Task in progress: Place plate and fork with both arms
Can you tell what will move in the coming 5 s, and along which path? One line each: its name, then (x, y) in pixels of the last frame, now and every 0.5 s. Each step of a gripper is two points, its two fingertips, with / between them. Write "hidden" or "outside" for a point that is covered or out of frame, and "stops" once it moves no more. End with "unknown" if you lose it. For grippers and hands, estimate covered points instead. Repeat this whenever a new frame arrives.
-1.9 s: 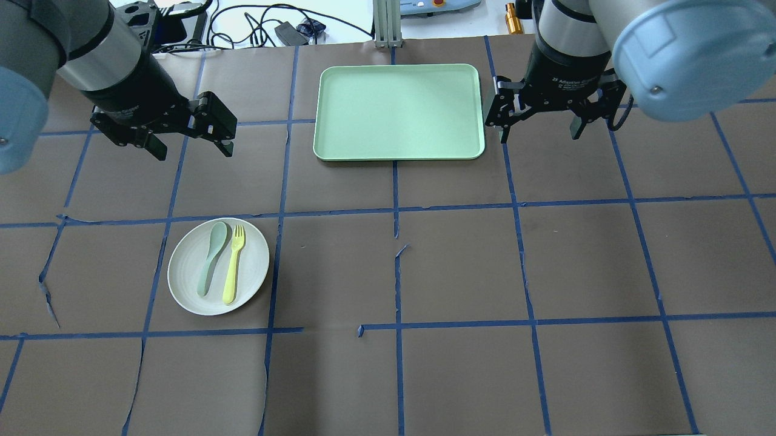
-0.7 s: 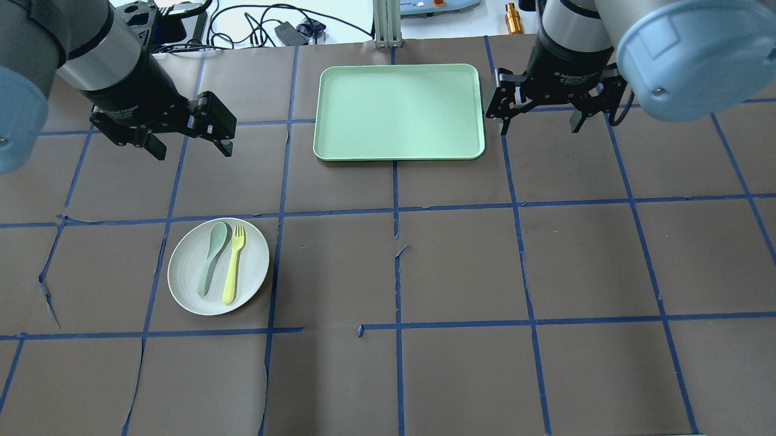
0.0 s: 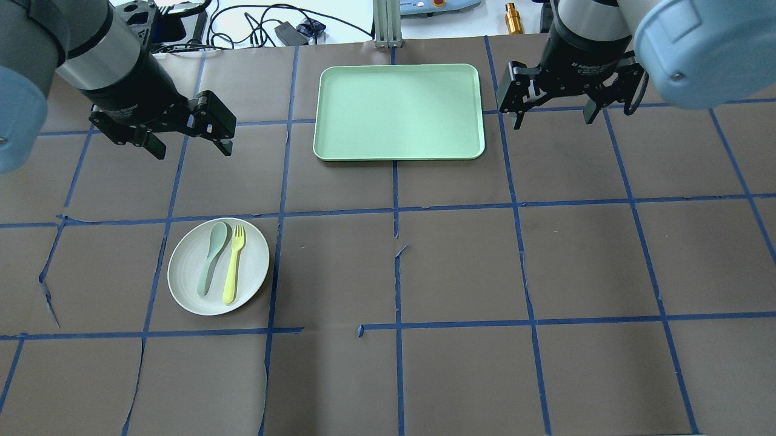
white round plate: (218, 266) (218, 266) (218, 266) (218, 266) (218, 266) (219, 266) (231, 241) (243, 216) (274, 175) (325, 130) (369, 109)
yellow fork: (234, 264) (234, 264) (234, 264) (234, 264) (234, 264) (234, 263) (246, 239) (258, 214) (288, 173) (338, 129) (379, 109)
pale green spoon: (213, 256) (213, 256) (213, 256) (213, 256) (213, 256) (214, 255) (223, 232) (233, 208) (268, 169) (315, 124) (361, 103)
robot's left gripper: (167, 154)/(228, 150) (168, 155)/(228, 151) (170, 163)/(227, 160) (153, 205)/(200, 204) (156, 260)/(192, 260) (166, 266)/(183, 265) (172, 262)/(175, 262) (186, 229)/(188, 229) (228, 184)/(230, 183) (284, 132)/(285, 132) (325, 112)/(327, 111)

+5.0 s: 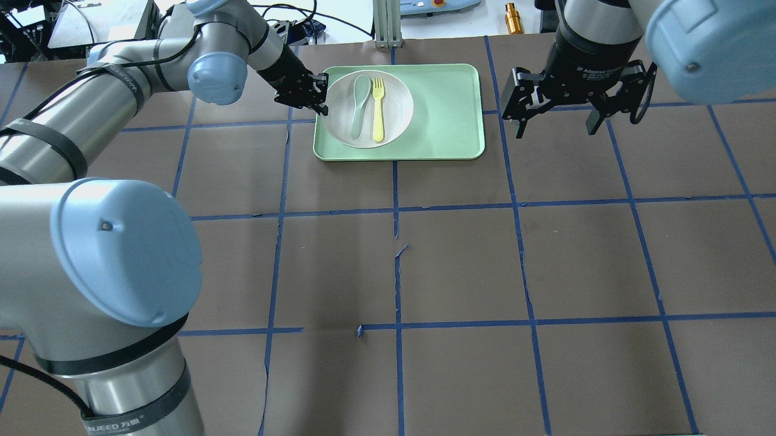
white round plate: (369, 109) (382, 111) (395, 113) stops
yellow fork: (378, 109) (391, 111) (404, 113) stops
pale green spoon: (360, 103) (373, 105) (386, 107) stops
robot's left gripper: (324, 112)/(325, 111) (349, 112)/(351, 112) (352, 115)/(354, 114) (334, 113)/(360, 106) (286, 127)/(327, 121) (244, 138)/(296, 133) (208, 143)/(269, 140) (201, 150)/(263, 147) (200, 150)/(262, 147) (203, 155)/(264, 153) (205, 164)/(266, 162)
robot's right gripper: (522, 132)/(588, 129) (522, 132)/(588, 129) (522, 132)/(588, 129) (522, 132)/(588, 129) (522, 132)/(588, 129) (522, 132)/(588, 129) (522, 132)/(588, 129) (521, 130)/(587, 127) (495, 113)/(553, 109) (442, 91)/(488, 88) (405, 90)/(443, 92)

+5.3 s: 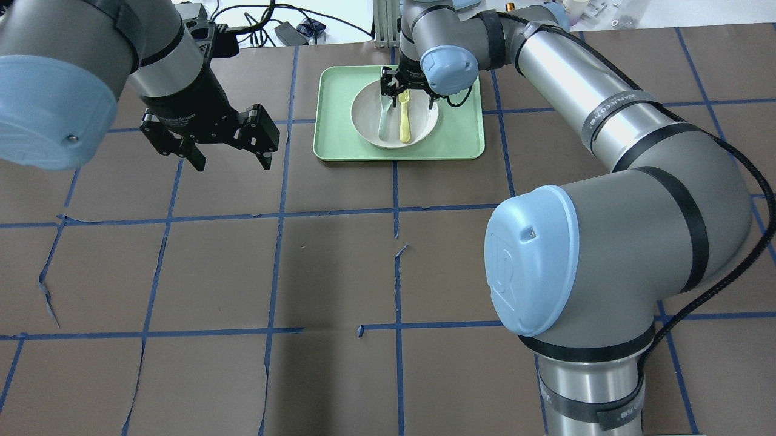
yellow fork: (404, 113) (404, 113) (404, 113) (405, 111) (406, 104) (419, 101) (441, 103) (451, 117) stops
robot's right gripper: (400, 100)/(435, 102) (395, 118)/(421, 120) (398, 123)/(419, 124) (404, 124)/(413, 124) (404, 117)/(414, 118) (418, 107)/(428, 107) (446, 120)/(455, 120) (447, 128)/(461, 128) (442, 117)/(481, 114) (474, 105)/(520, 99) (509, 104)/(569, 98)

